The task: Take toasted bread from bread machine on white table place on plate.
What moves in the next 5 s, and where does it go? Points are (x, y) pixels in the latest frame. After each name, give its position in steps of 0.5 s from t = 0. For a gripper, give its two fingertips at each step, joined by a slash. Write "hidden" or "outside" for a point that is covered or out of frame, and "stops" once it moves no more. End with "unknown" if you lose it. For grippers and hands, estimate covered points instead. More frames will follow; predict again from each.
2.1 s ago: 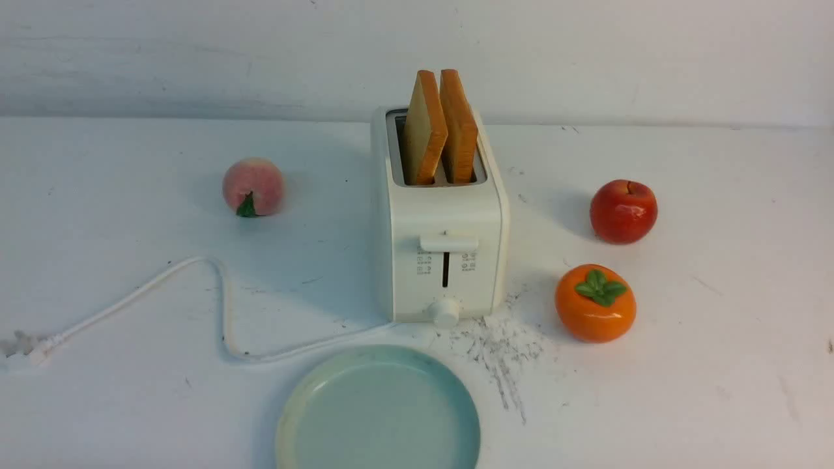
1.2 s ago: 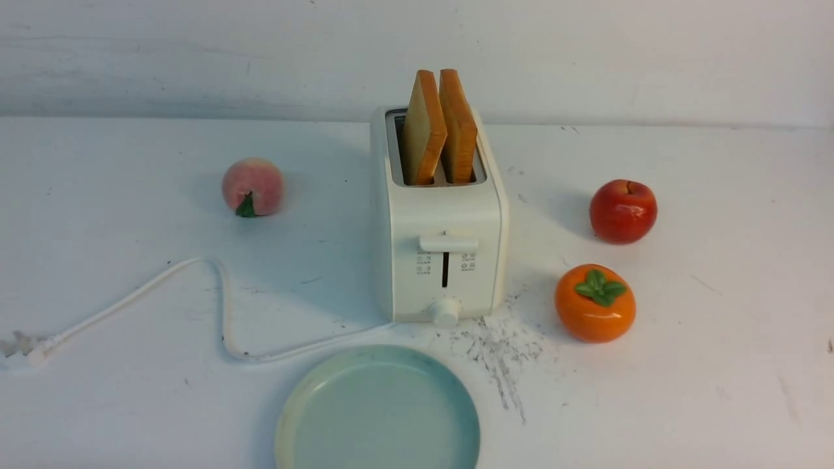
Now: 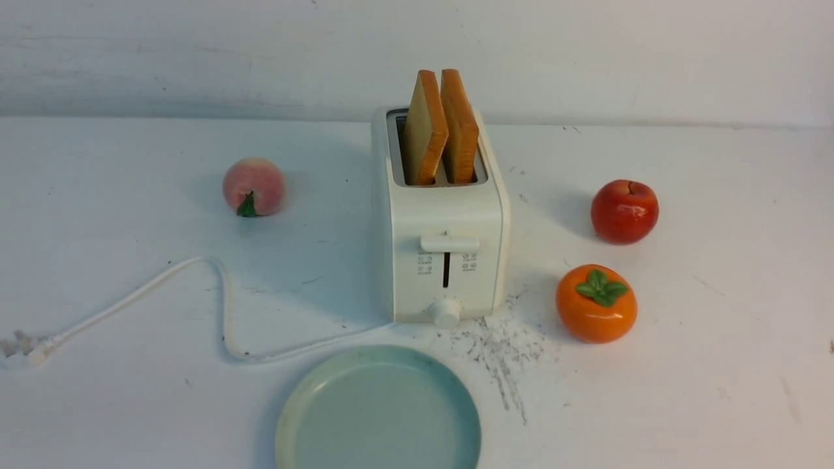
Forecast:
toasted bread slice: (425, 130) (425, 130) (425, 130) (425, 130) (422, 125) (402, 100) (382, 74) (367, 196) (394, 378) (408, 389) (401, 393)
robot's left gripper: outside (2, 345)/(2, 345) (286, 241)/(286, 241) (391, 101)/(392, 101) (417, 124)/(461, 118) (420, 140)/(440, 139) (393, 34)/(404, 33) (281, 194)/(295, 192) (362, 380)/(372, 377) (369, 393)/(379, 392) (354, 403)/(383, 402)
robot's right gripper: outside (797, 386)/(797, 386) (773, 398)/(775, 398) (773, 395)/(776, 395) (773, 393)/(776, 393) (772, 393)/(777, 393) (771, 394)/(778, 394) (770, 393)/(779, 393) (769, 394)/(780, 394) (767, 403)/(780, 403) (766, 401)/(780, 401)

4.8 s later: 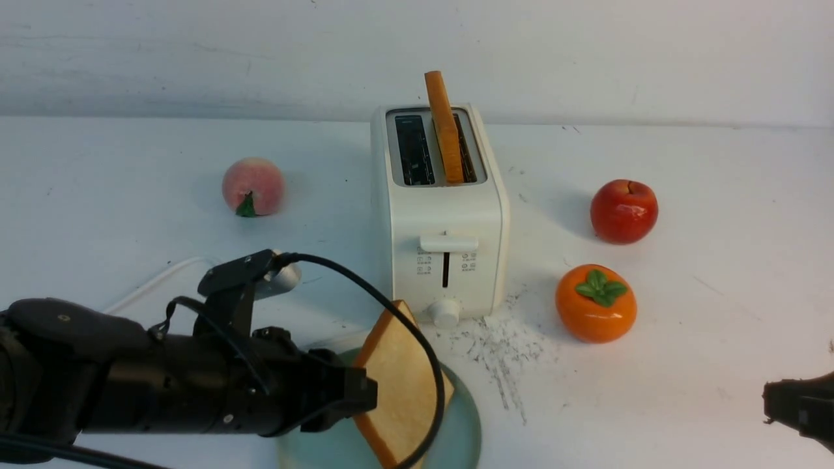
toasted bread slice: (401, 388) (395, 403) (373, 427) stops
toasted bread slice: (446, 129) (446, 129) (446, 129) (449, 124) (466, 101) (482, 78) (462, 191) (418, 395) (399, 402) (396, 402) (413, 395)
robot's left gripper: (361, 396)/(374, 395) (335, 404)/(377, 417) (230, 411)/(268, 419) (57, 360)/(57, 360) outside outside outside outside stops
robot's right gripper: (767, 401)/(780, 401) (763, 397)/(778, 397) (746, 380)/(761, 378) (576, 221)/(593, 218) (432, 113)/(479, 105) (456, 115)/(466, 112) (555, 41)/(568, 39) (437, 334)/(446, 332) (379, 359)/(395, 356) (388, 376)/(413, 364) (434, 386)/(452, 369)

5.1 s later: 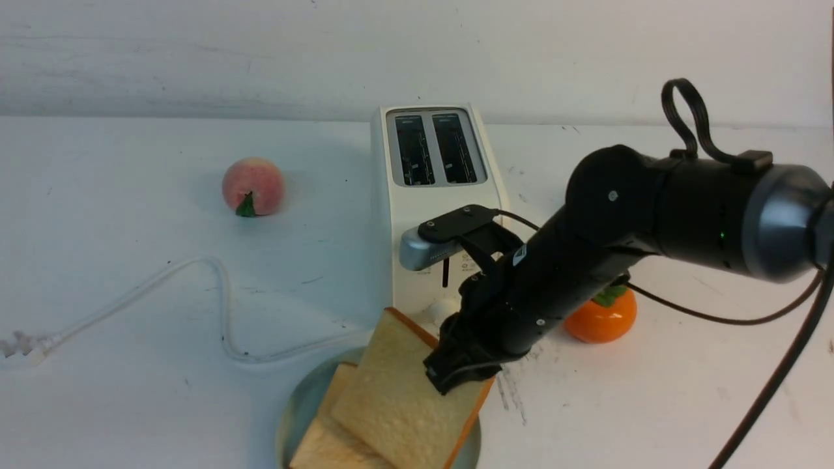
toasted bread slice: (414, 395) (341, 366) (357, 401) (374, 412) stops
robot's right gripper: (436, 383)/(448, 372) (375, 348)/(384, 342) (371, 393)/(389, 384) (428, 413)/(460, 373) (655, 224)/(656, 224) outside outside outside outside stops

